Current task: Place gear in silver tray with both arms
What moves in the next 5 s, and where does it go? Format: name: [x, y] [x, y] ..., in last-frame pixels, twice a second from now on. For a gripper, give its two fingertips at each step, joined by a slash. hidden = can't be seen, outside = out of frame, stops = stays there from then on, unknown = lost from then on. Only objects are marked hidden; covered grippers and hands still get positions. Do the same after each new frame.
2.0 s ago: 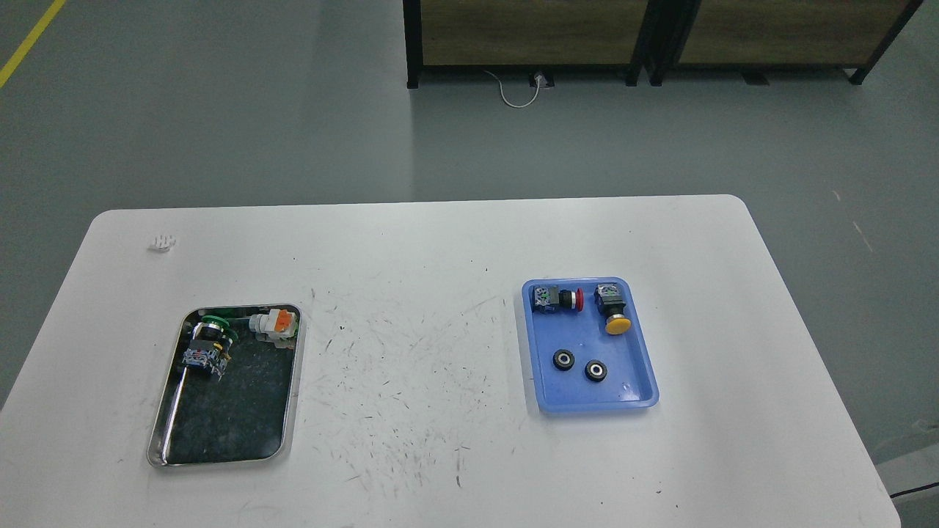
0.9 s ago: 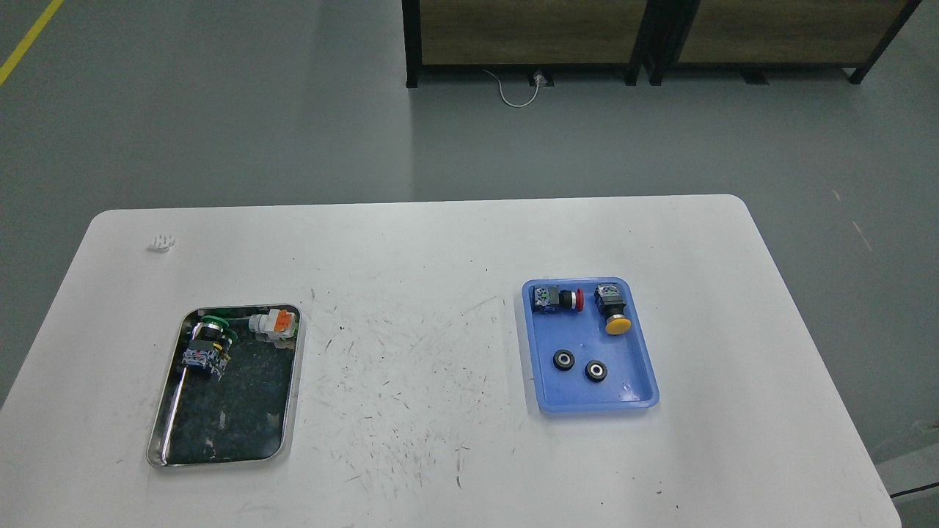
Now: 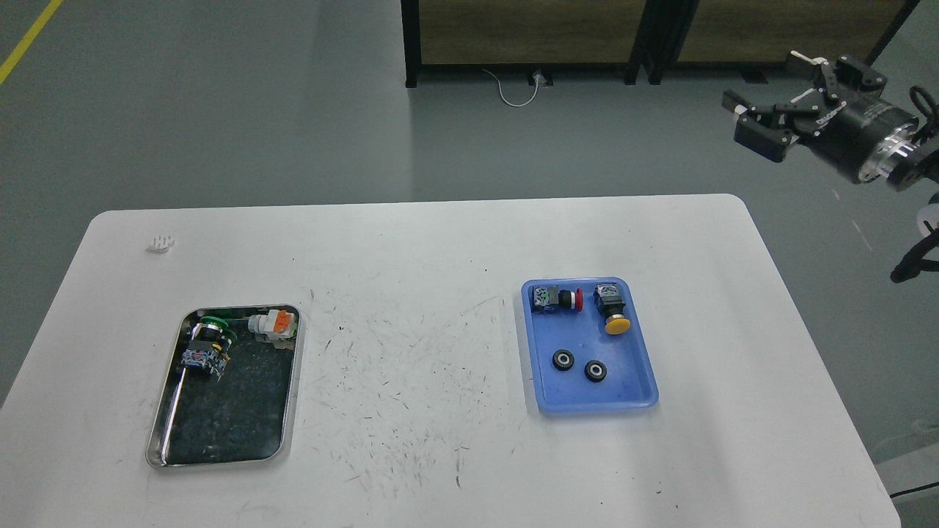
black gear with silver hub: [596, 371] [596, 371] [596, 371] [596, 371] [596, 371] [596, 371] [596, 371] [596, 371] [596, 371] [577, 355] [525, 325]
robot's right gripper: [785, 24]/[771, 84] [660, 205]/[676, 250] [591, 311]/[621, 348] [592, 333]/[624, 367] [576, 323]/[604, 354] [574, 331]/[600, 359] [581, 335]/[605, 361] [582, 339]/[602, 359] [584, 342]/[598, 355] [585, 338]/[596, 349] [514, 295]/[525, 305]

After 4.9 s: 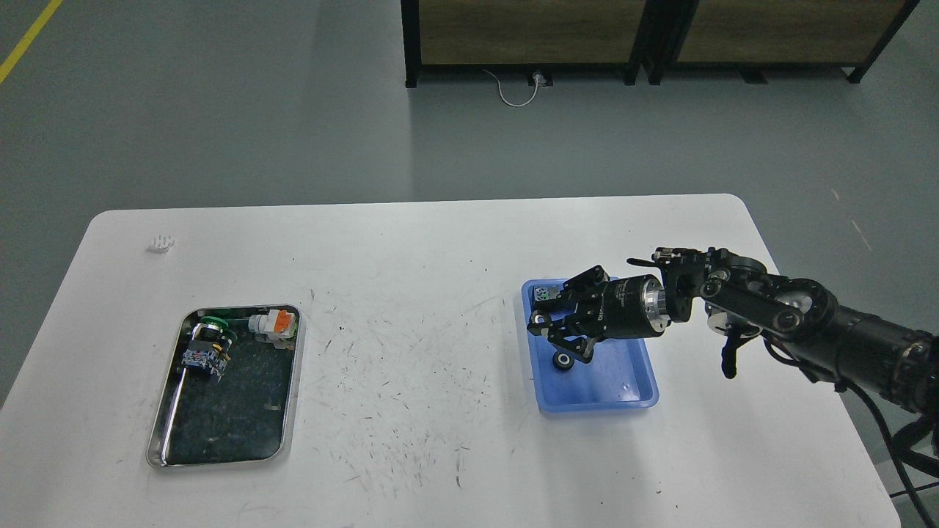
black gear with silver hub: [538, 320] [473, 345] [455, 353] [463, 349] [469, 344] [458, 354] [451, 366] [437, 377] [431, 383] [441, 386] [440, 393]
robot's right gripper: [533, 291]/[544, 302] [455, 322]/[469, 330] [441, 328]/[456, 336] [447, 321]/[462, 329] [459, 318]/[474, 326] [448, 325]/[460, 338] [443, 340]/[456, 352] [425, 349]/[439, 361] [419, 355]/[433, 367] [427, 358]/[443, 369] [422, 346]/[449, 366]

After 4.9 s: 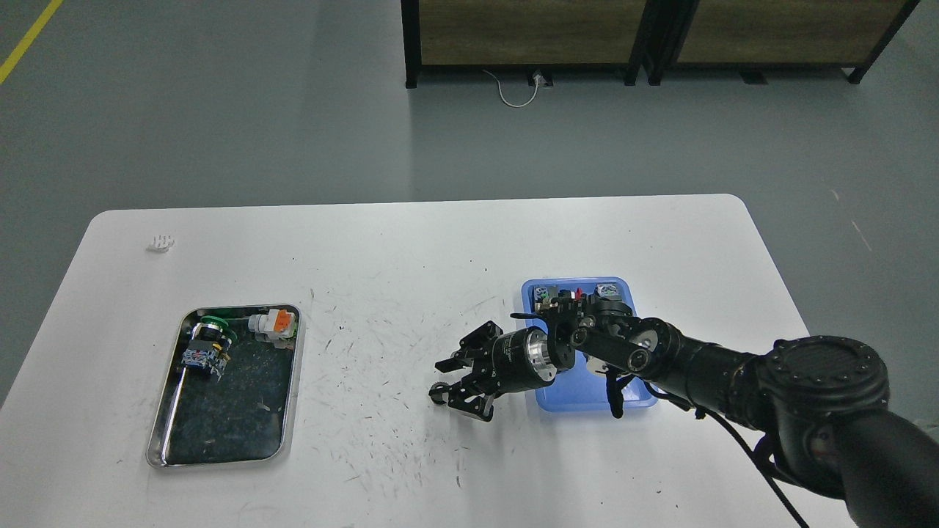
robot's left gripper: outside outside outside [134, 26]/[155, 98] [368, 204]/[359, 252] [457, 304]/[438, 343] [489, 333]/[464, 367] [484, 364]/[458, 395] [466, 372]/[441, 403] [456, 368]/[434, 397] [457, 376]/[440, 399]
robot's right gripper: [425, 352]/[447, 367] [457, 285]/[488, 320] [596, 67]/[596, 124] outside outside outside outside outside outside stops

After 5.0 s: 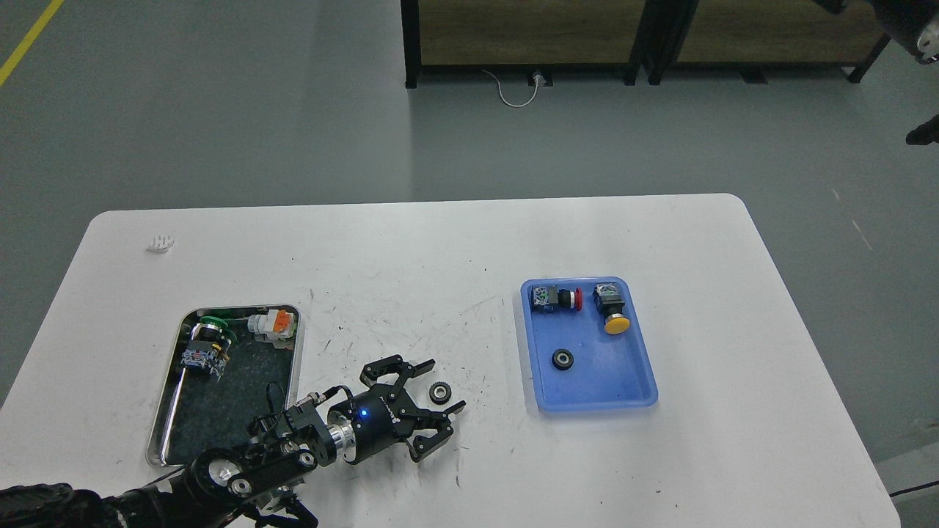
black gear with silver hub: [440, 393] [440, 393] [447, 384] [369, 332] [299, 347] [250, 382] [229, 396] [223, 402] stops
robot's left gripper: [457, 376]/[440, 399] [456, 387]/[444, 400] [459, 380]/[451, 389] [387, 326]/[379, 336] [307, 330]/[300, 341] [260, 376]/[253, 388] [244, 388]/[236, 402] [238, 389]/[228, 408] [234, 362]/[218, 402] [165, 243]/[156, 289] [119, 137]/[119, 191]
robot's right gripper: outside outside outside outside outside outside outside outside outside outside/[723, 55] [594, 178]/[623, 213]

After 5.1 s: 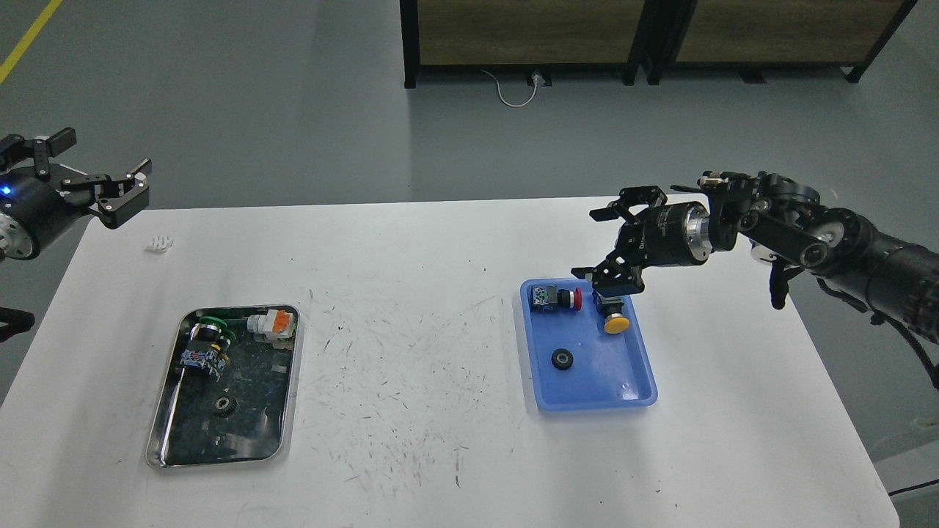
robot's left gripper: [116, 128]/[116, 183] [106, 122]/[105, 179] [98, 122]/[97, 179] [88, 113]/[87, 172] [70, 103]/[72, 163] [61, 96]/[63, 157] [54, 91]/[57, 152] stops
robot's right gripper: [572, 203]/[605, 233] [532, 262]/[572, 280] [541, 282]/[582, 299] [526, 313]/[570, 324] [530, 321]/[574, 330] [527, 328]/[571, 336] [524, 324]/[566, 333] [528, 327]/[565, 334] [532, 329]/[561, 334] [537, 329]/[564, 334] [541, 331]/[559, 334]

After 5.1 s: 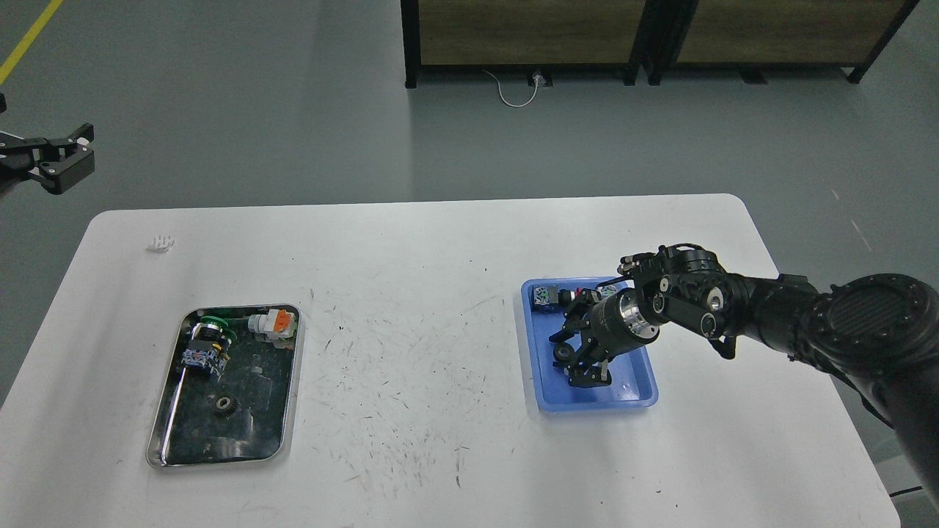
black gear with silver hub: [563, 352] [528, 339] [480, 322] [437, 324] [435, 338] [433, 352] [432, 363] [429, 372] stops
robot's left gripper: [51, 91]/[53, 153] [51, 92]/[53, 154] [51, 95]/[52, 156] [51, 96]/[52, 157] [47, 91]/[49, 152] [45, 93]/[49, 155] [45, 89]/[49, 152] [34, 86]/[40, 149] [29, 81]/[35, 145] [26, 70]/[34, 135] [79, 38]/[87, 105]
robot's right gripper: [541, 331]/[559, 334] [549, 309]/[565, 312] [485, 282]/[501, 286] [416, 299]/[433, 304] [449, 306]/[465, 311] [423, 304]/[438, 314] [418, 335]/[433, 345] [416, 344]/[431, 356] [426, 350]/[441, 364] [422, 282]/[451, 319] [532, 114]/[536, 167]

